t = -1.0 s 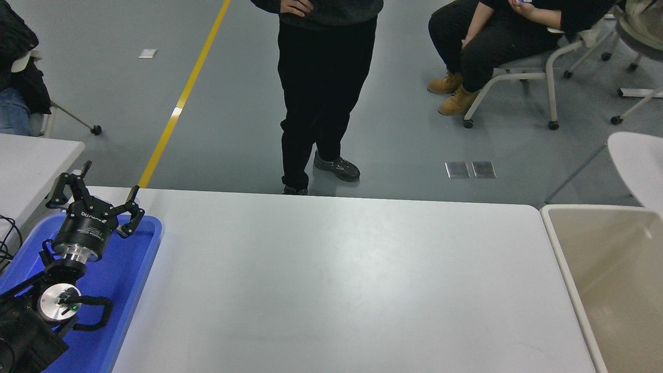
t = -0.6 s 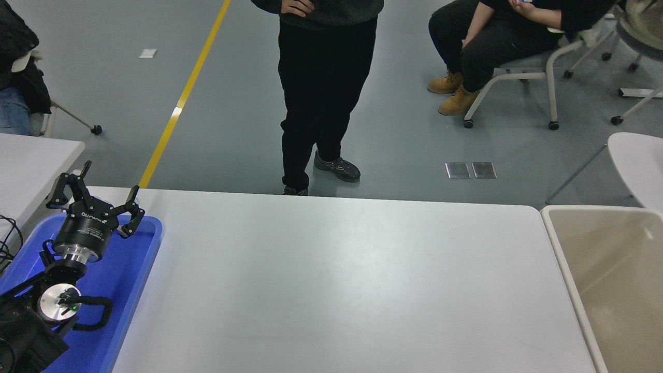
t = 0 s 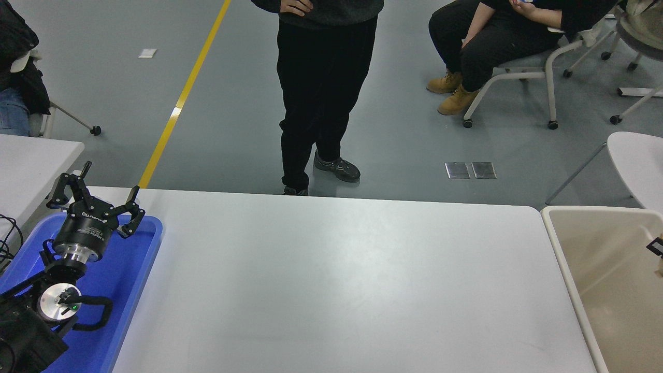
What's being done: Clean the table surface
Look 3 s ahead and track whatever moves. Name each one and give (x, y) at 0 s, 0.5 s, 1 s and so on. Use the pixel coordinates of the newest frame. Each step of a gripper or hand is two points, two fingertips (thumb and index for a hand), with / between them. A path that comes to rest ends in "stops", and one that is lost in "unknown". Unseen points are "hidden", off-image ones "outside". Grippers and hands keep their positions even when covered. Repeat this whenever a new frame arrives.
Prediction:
crumpled beige paper ball: (662, 266) (598, 301) hidden hidden hidden hidden hidden
human hand (standing person) on the left: (305, 0)/(313, 8) (301, 0)/(309, 7) (309, 0)/(317, 8) (337, 10)/(342, 25) (378, 35)/(382, 52) (432, 48)/(434, 65) (502, 41)/(500, 59)
robot's right gripper: (661, 248)/outside (641, 247)/outside (647, 236)/outside (649, 212)/outside (591, 161)/(589, 201) (536, 155)/(513, 191) (507, 166)/(477, 196)

